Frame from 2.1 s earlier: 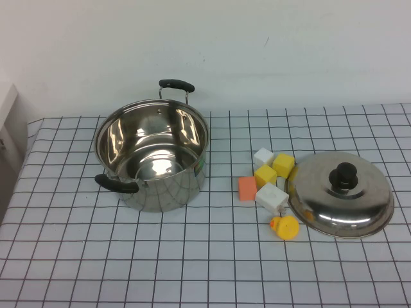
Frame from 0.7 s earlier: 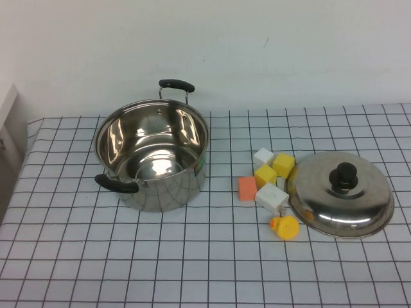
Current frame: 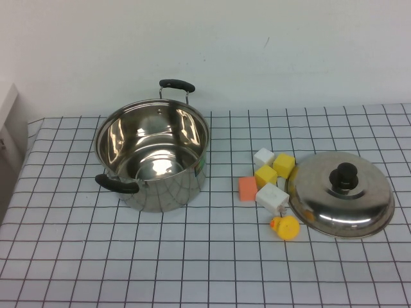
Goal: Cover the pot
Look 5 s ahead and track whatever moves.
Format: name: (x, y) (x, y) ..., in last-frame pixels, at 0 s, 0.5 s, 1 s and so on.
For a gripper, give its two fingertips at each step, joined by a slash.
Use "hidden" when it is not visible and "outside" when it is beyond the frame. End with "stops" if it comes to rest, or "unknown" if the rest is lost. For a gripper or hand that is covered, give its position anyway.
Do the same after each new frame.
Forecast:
steel pot lid with black knob: (340, 194) (340, 194) (340, 194) (340, 194) (340, 194) (328, 185) (268, 140) (208, 94) (161, 107) (153, 124) (152, 134)
robot's right gripper: outside outside (397, 138)/outside (335, 150)/(362, 146) (327, 180)/(352, 176) (336, 173)/(354, 171) (359, 86)/(381, 81) (212, 50)/(230, 39) (150, 78)/(166, 70) (144, 104)/(159, 96) (137, 112)/(152, 102)

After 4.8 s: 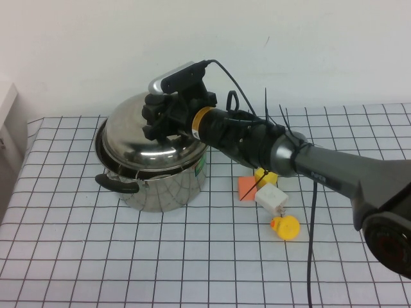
steel pot lid with black knob: (156, 132) (148, 134) (148, 129) (151, 135) stops
robot's right gripper: (145, 106)/(160, 98) (132, 115)/(147, 105) (132, 102)/(147, 91) (136, 117)/(150, 107) (131, 119)/(155, 103) outside outside (373, 153)/(373, 153) outside outside outside

